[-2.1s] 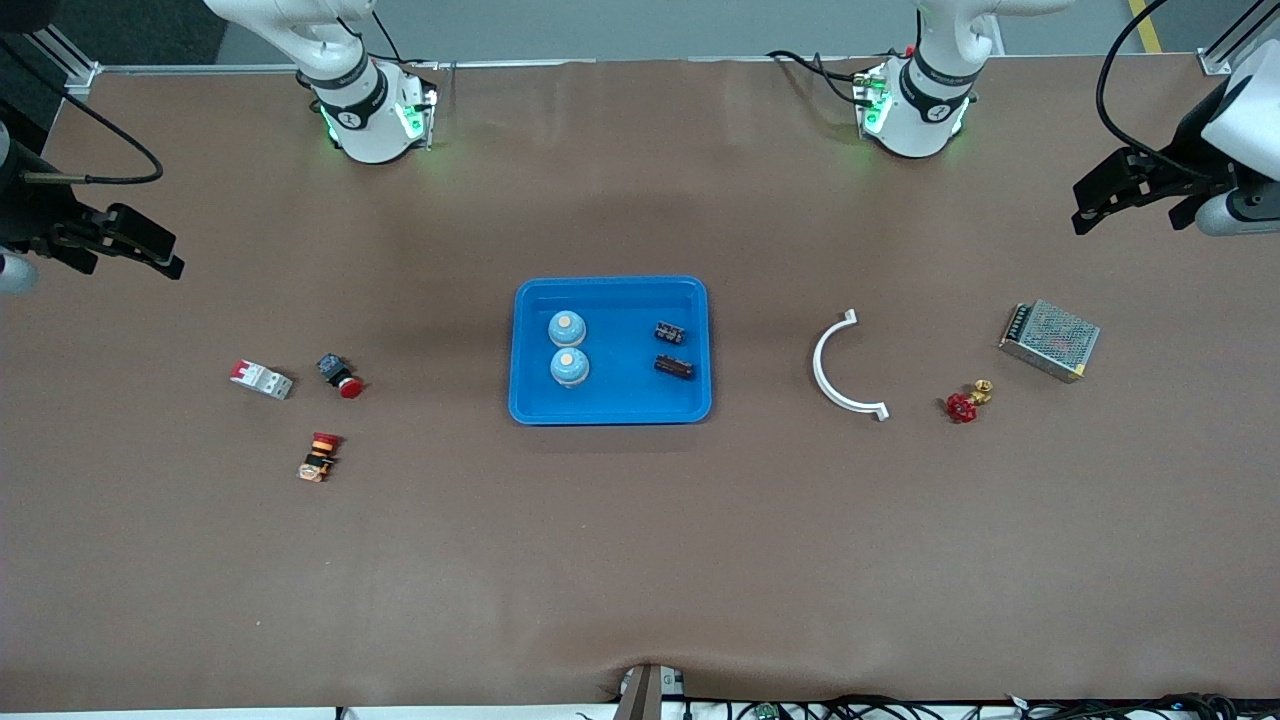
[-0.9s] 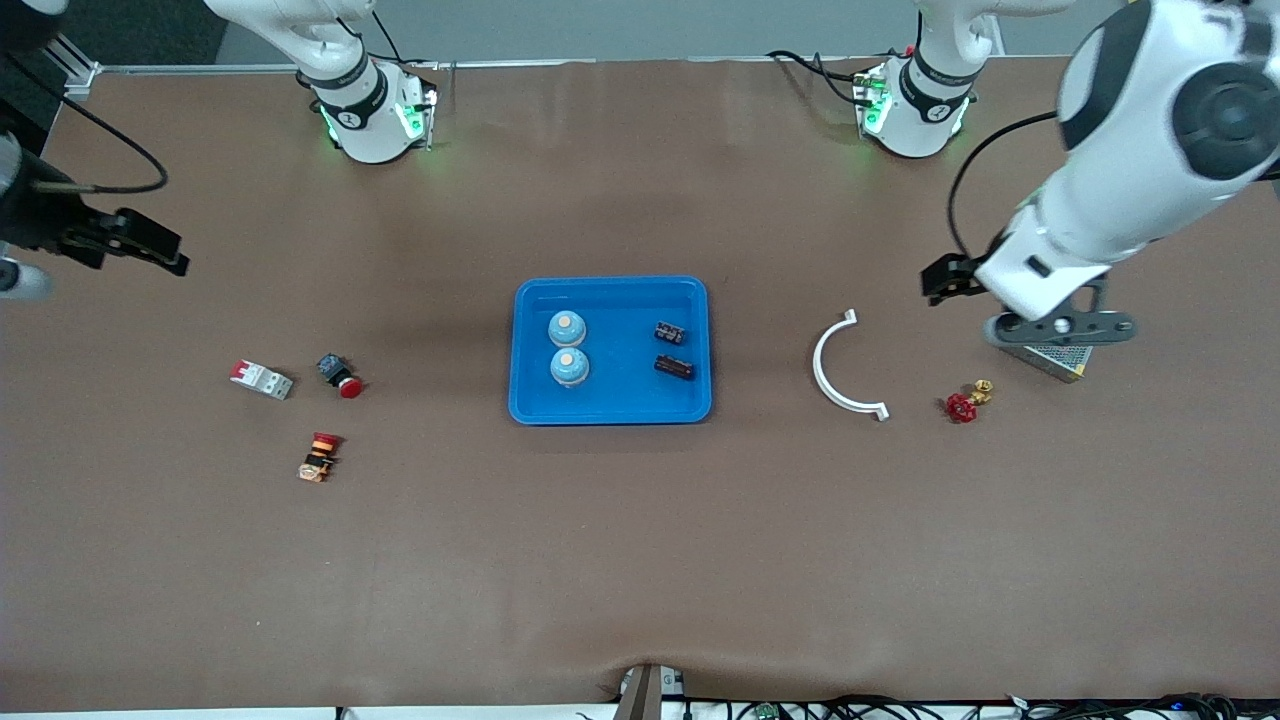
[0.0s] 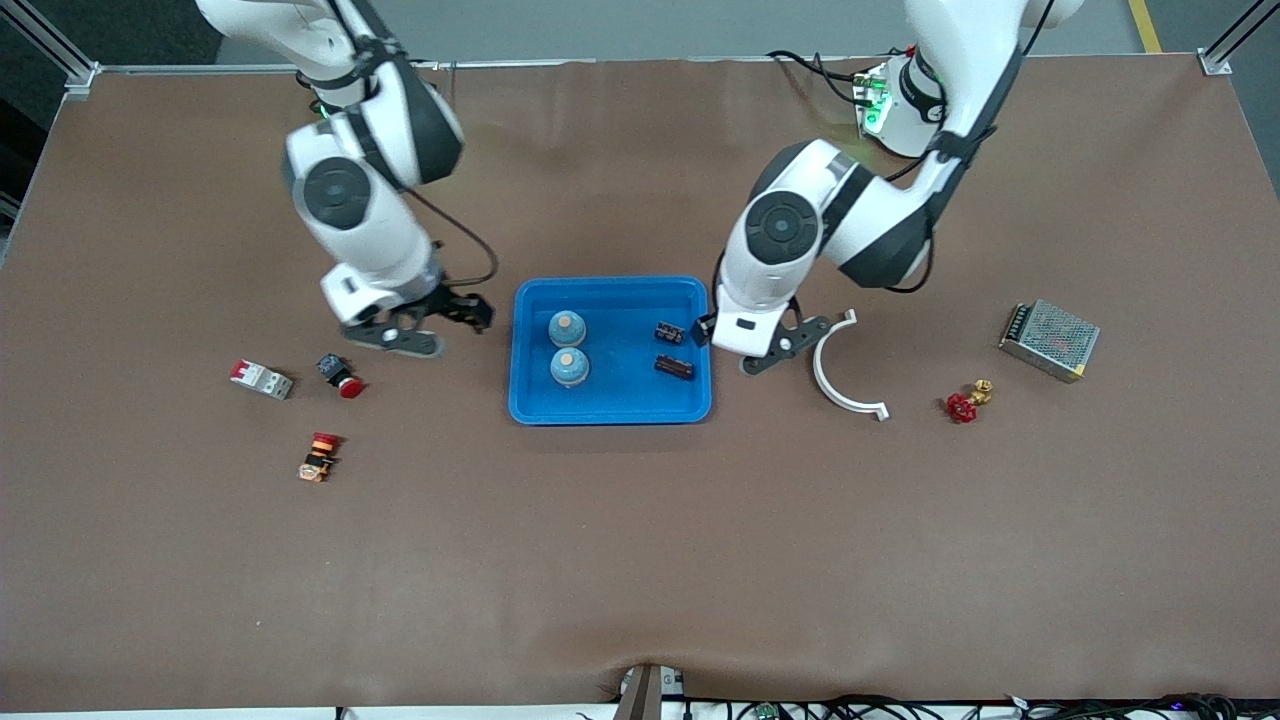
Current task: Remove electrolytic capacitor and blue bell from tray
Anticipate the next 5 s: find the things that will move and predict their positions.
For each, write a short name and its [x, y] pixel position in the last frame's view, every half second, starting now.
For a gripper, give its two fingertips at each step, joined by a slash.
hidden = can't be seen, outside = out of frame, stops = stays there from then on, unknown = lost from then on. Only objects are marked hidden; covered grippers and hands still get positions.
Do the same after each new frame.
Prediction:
blue bell: [566, 328] [566, 328] [566, 328] [566, 328] [563, 329] [457, 357] [351, 385] [277, 424] [234, 459] stops
short black electrolytic capacitor: [670, 332] [670, 332] hidden hidden hidden hidden [844, 346] [855, 349] [870, 354] hidden hidden
robot's left gripper: [713, 339]/[764, 311] [671, 340]/[704, 306] [662, 330]/[683, 306] [656, 341]/[675, 318] [658, 340]/[670, 327] [707, 341]/[721, 326] [828, 347]/[845, 334] [868, 351]/[884, 340] [873, 356]/[888, 346] [859, 371]/[888, 352] [839, 394]/[882, 359]
robot's right gripper: [418, 317]/[474, 328] [506, 311]/[557, 322] [539, 316]/[587, 325] [543, 315]/[589, 324] [548, 325]/[580, 331] [515, 309]/[551, 314] [340, 371]/[380, 359] [223, 437]/[259, 415] [212, 470]/[245, 447] [218, 465]/[250, 445] [213, 465]/[255, 440]

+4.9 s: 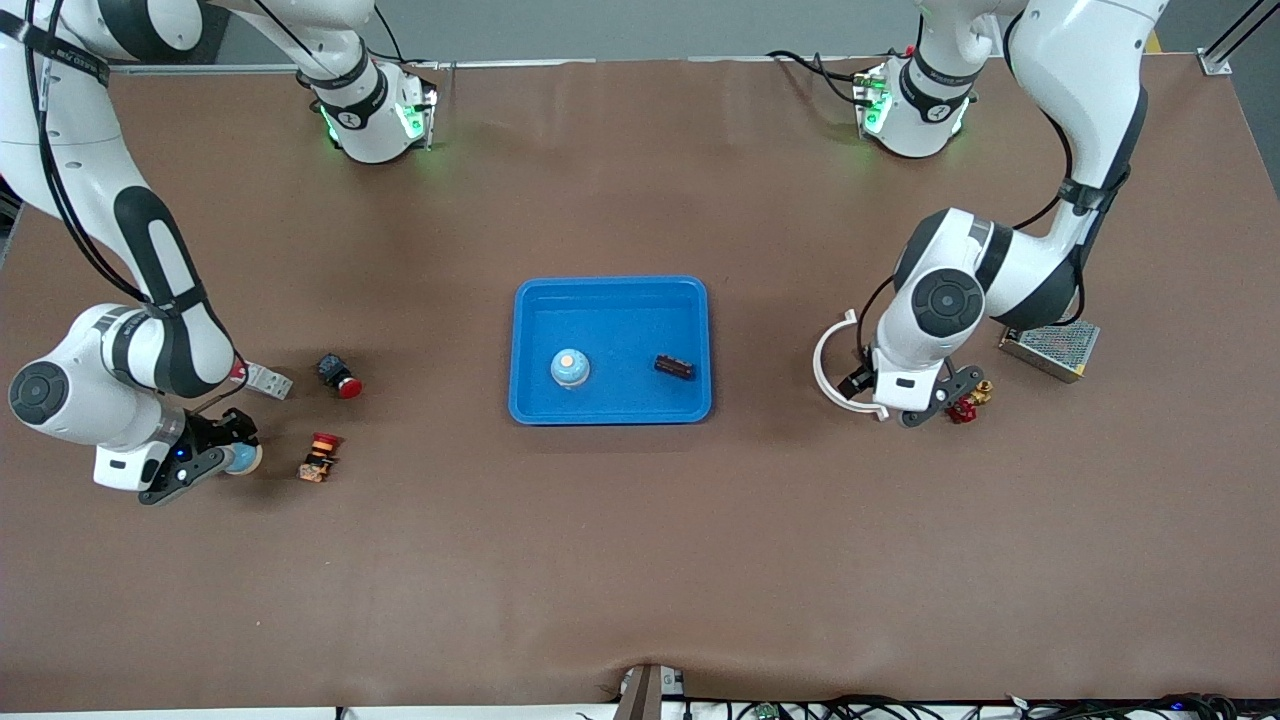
blue bell: [570, 366] [570, 366] [570, 366] [570, 366] [570, 366] [570, 366] [570, 366] [570, 366] [566, 366] [497, 376] [427, 385]
long dark electrolytic capacitor: [674, 366] [674, 366] [674, 366] [674, 366] hidden hidden hidden hidden [971, 318] [957, 325] [943, 332]
robot's left gripper: [854, 390]/[898, 358] [763, 385]/[798, 342] [676, 383]/[695, 334] [665, 391]/[678, 348] [664, 379]/[674, 349] [667, 385]/[673, 370] [744, 398]/[753, 382] [863, 359]/[878, 344] [972, 308]/[990, 297] [955, 317]/[971, 308] [930, 329]/[944, 321]
robot's right gripper: [216, 464]/[252, 442] [212, 447]/[262, 420] [303, 405]/[359, 400] [437, 380]/[488, 386] [525, 330]/[576, 340] [536, 338]/[585, 349] [539, 350]/[588, 361] [541, 354]/[589, 364] [548, 361]/[585, 368] [537, 363]/[570, 371] [433, 371]/[472, 370]

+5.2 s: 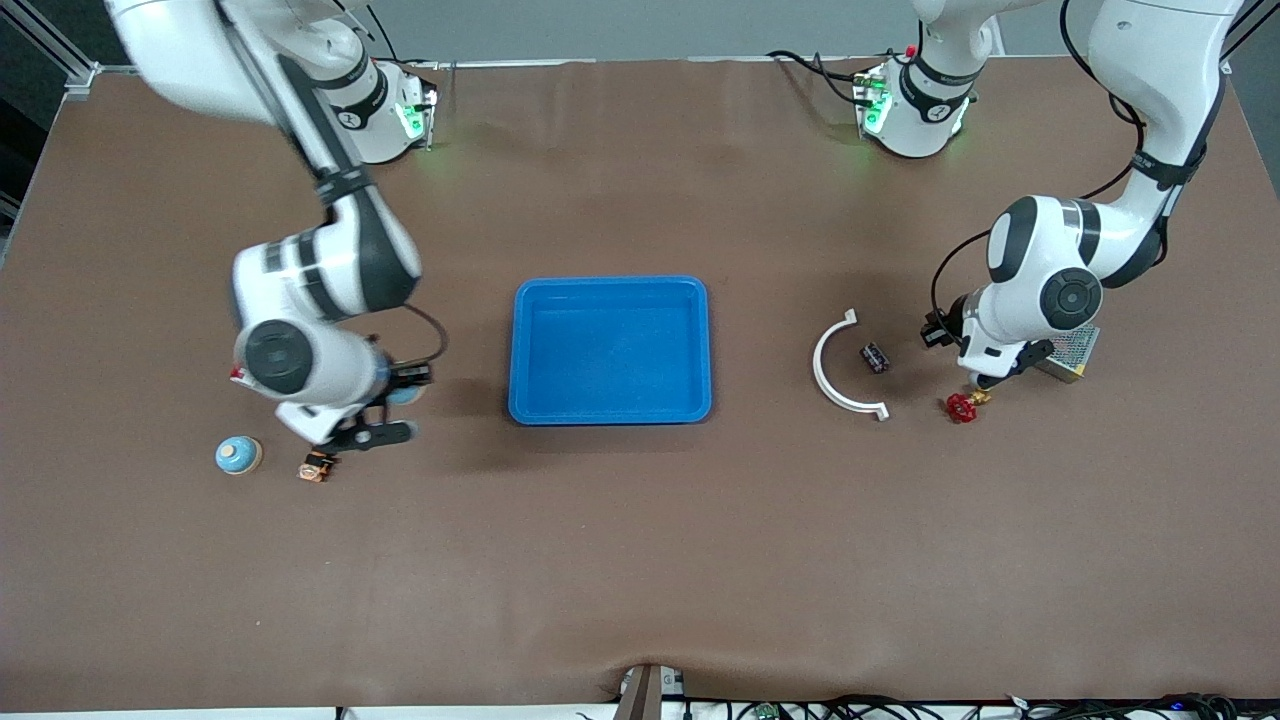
blue bell: [402, 388] [322, 374] [278, 338] [259, 322] [271, 320] [282, 325] stops
robot's left gripper: [931, 330]/[945, 322] [933, 337]/[947, 329] [959, 359]/[1000, 336] [1004, 374]/[1061, 342] [1040, 374]/[1108, 343] [1073, 326]/[1158, 308] [1064, 295]/[1156, 281] [1068, 257]/[1160, 245] [1082, 238]/[1175, 227] [1074, 233]/[1165, 222] [1068, 231]/[1156, 221]
robot's right gripper: [375, 386]/[414, 379] [289, 388]/[323, 373] [254, 333]/[288, 315] [242, 327]/[274, 311] [251, 326]/[283, 310] [266, 331]/[297, 316] [266, 331]/[296, 316] [252, 327]/[297, 302] [202, 331]/[261, 304] [193, 407]/[258, 385] [172, 401]/[241, 391]

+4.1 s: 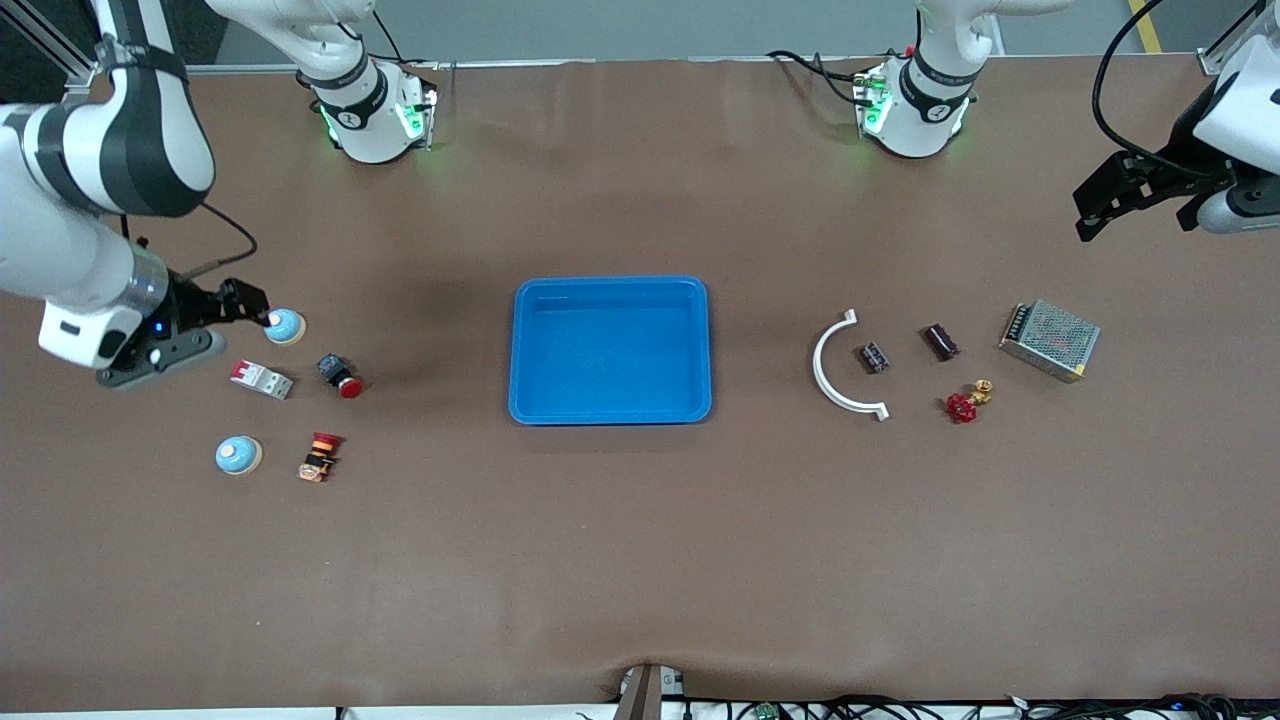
robot's right gripper: [203, 349]/[265, 324] [192, 409]/[257, 391] [152, 396]/[224, 387] [58, 356]/[140, 350] [20, 305]/[108, 304] [26, 305]/[114, 303] [47, 310]/[127, 313] [73, 322]/[149, 327] [119, 328]/[193, 334] [114, 303]/[190, 309] [92, 262]/[178, 265]

